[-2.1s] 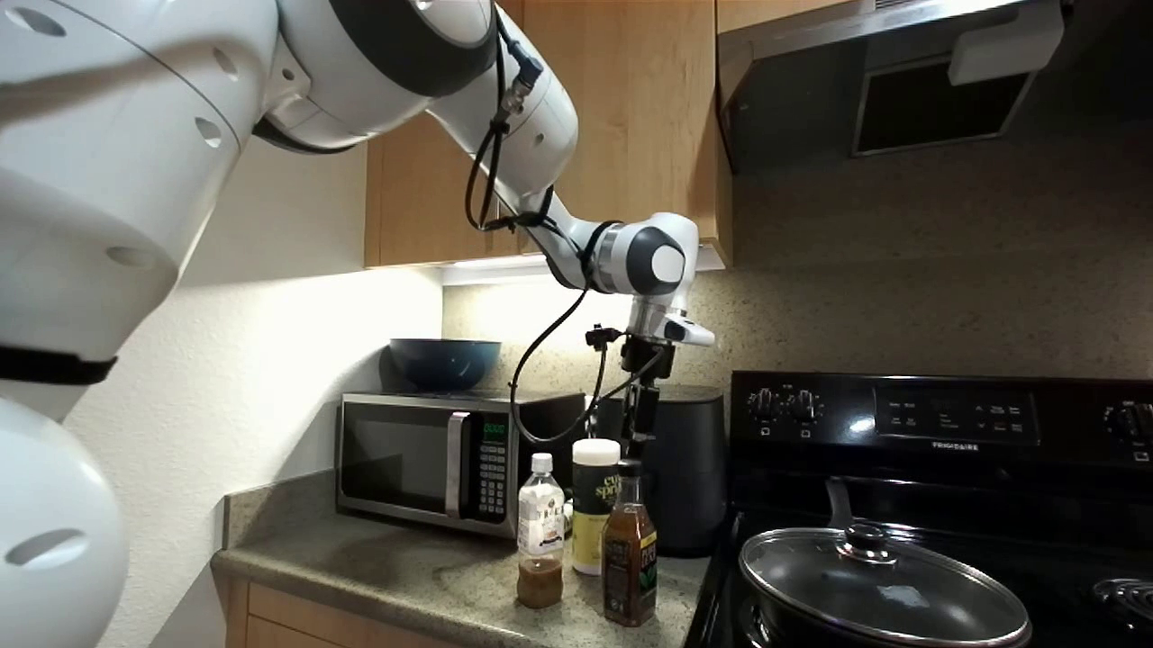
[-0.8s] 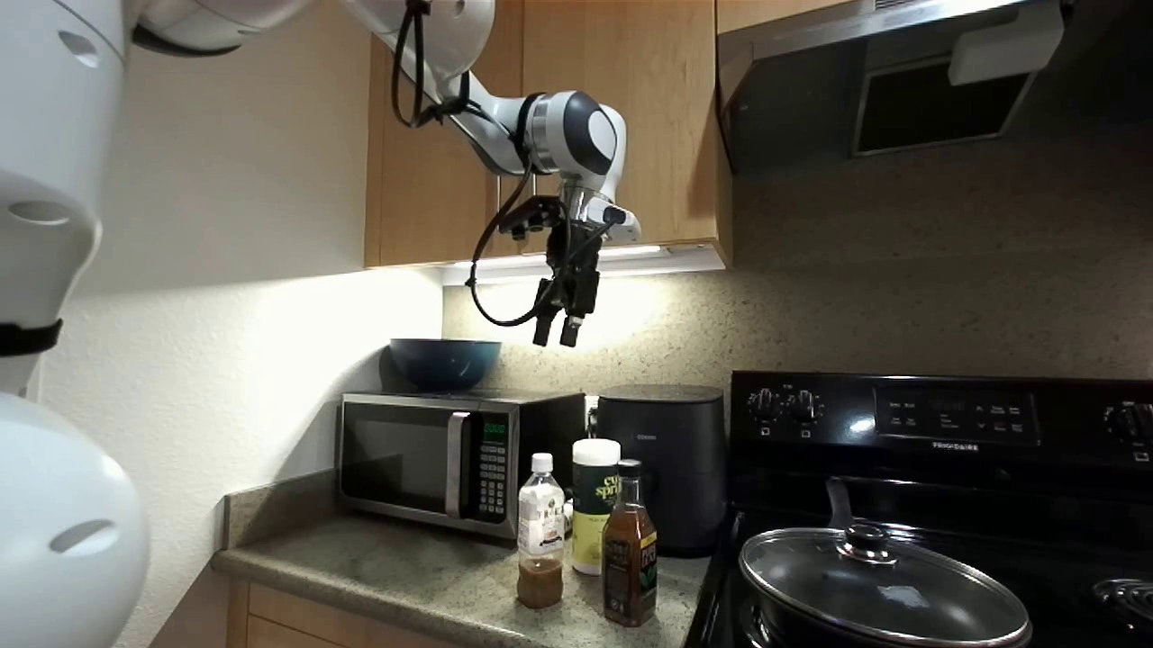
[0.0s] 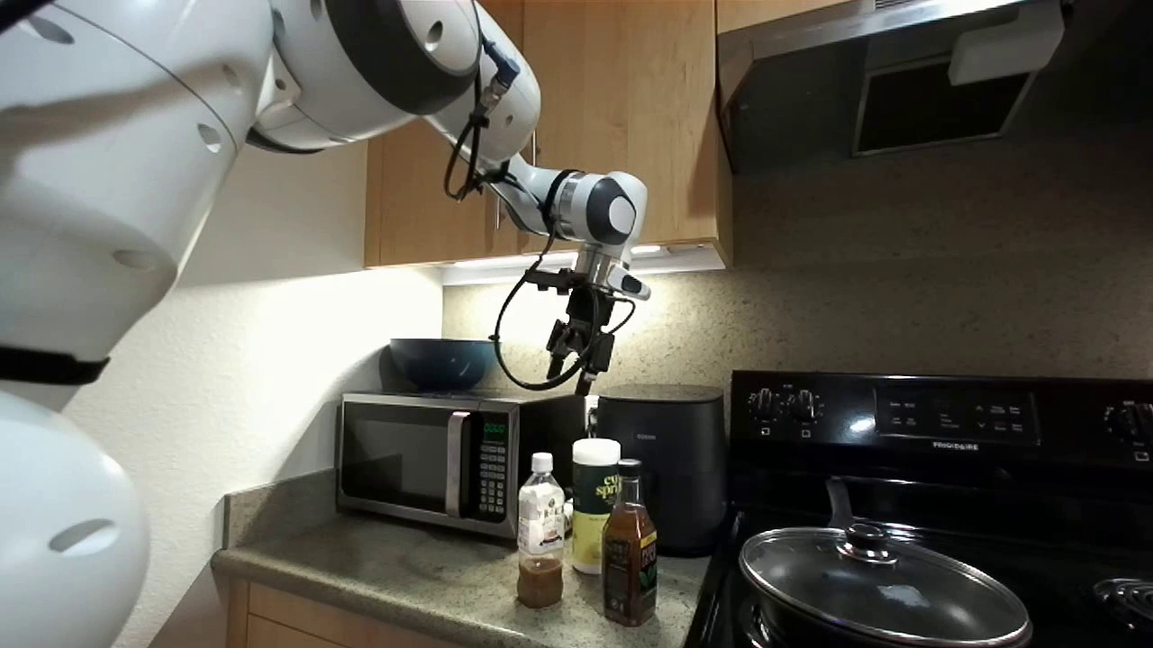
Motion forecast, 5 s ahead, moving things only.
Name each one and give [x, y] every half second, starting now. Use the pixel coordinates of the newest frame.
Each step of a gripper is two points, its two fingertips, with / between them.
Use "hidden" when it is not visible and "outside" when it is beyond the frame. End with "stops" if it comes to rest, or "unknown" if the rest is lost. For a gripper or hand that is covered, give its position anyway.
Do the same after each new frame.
gripper: [580, 396]/[554, 383] [585, 397]/[559, 383] [595, 428]/[562, 415] [600, 435]/[567, 421] [600, 450]/[565, 434] [605, 457]/[565, 438] [609, 455]/[569, 437] [624, 448]/[589, 436] [621, 453]/[585, 442] [623, 453]/[585, 442] [613, 453]/[575, 439]

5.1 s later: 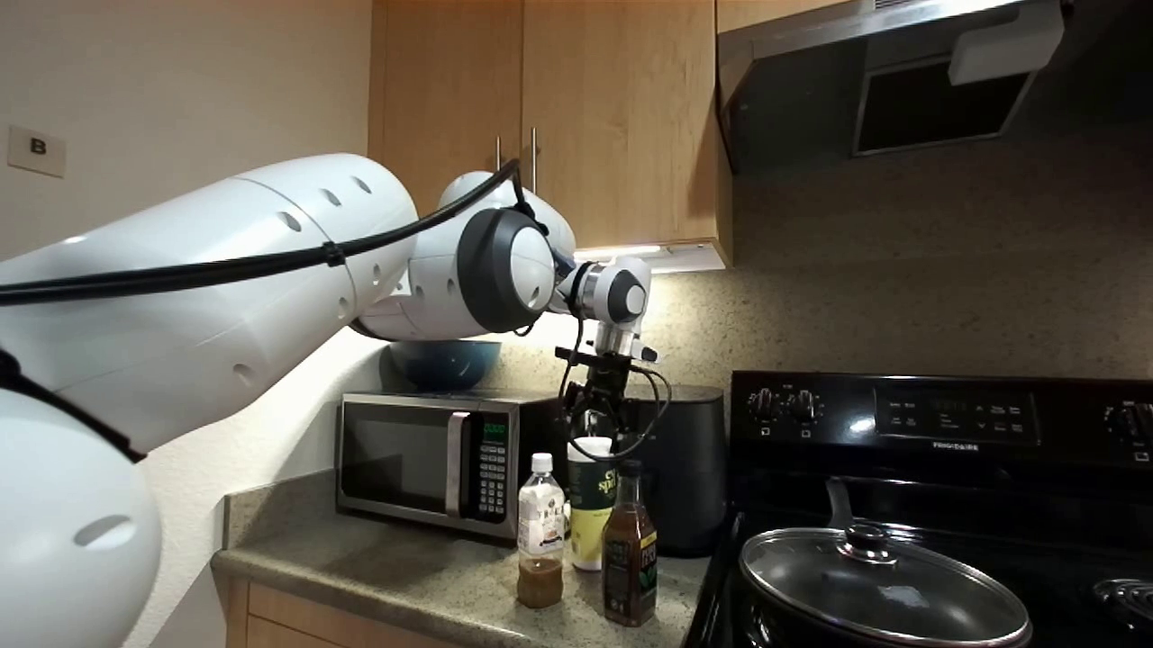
green and yellow canister with white cap: [593, 504] [604, 506] [604, 508] [599, 509] [597, 509] [600, 482] [583, 447] [556, 443] [545, 447] [528, 456] [513, 468]
gripper: [613, 453]/[574, 439] [637, 451]/[599, 441] [639, 450]/[601, 440] [620, 458]/[582, 447] [612, 464]/[576, 454] [617, 441]/[582, 432] [597, 401]/[563, 392] [564, 396]/[533, 389] [563, 398]/[533, 391] [535, 411]/[505, 404] [527, 422]/[496, 415]

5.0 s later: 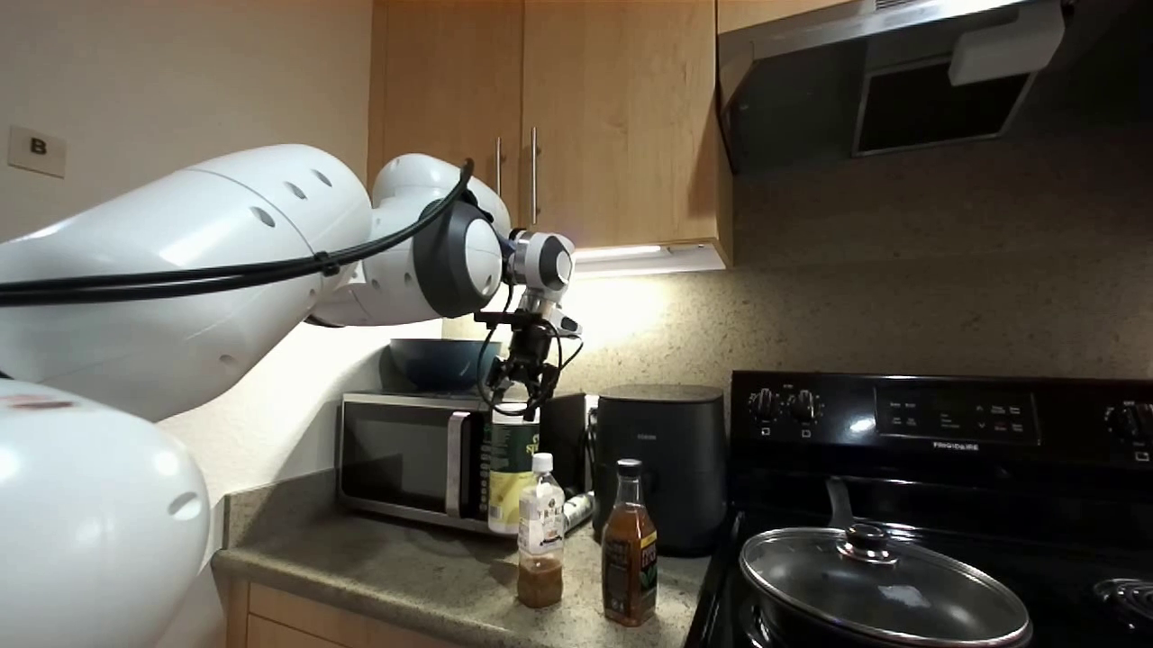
green and yellow canister with white cap: [513, 468] [515, 475] [511, 482] [509, 484] [500, 494] [488, 506] [481, 509] [476, 510] stops
gripper: [527, 422]/[496, 415] [527, 427]/[496, 421] [525, 438]/[496, 428] [523, 440]/[495, 429] [511, 454]/[482, 441] [499, 467]/[473, 450] [492, 472]/[466, 453] [485, 469]/[456, 455] [472, 465]/[444, 456] [479, 465]/[449, 455] [484, 460]/[454, 449]

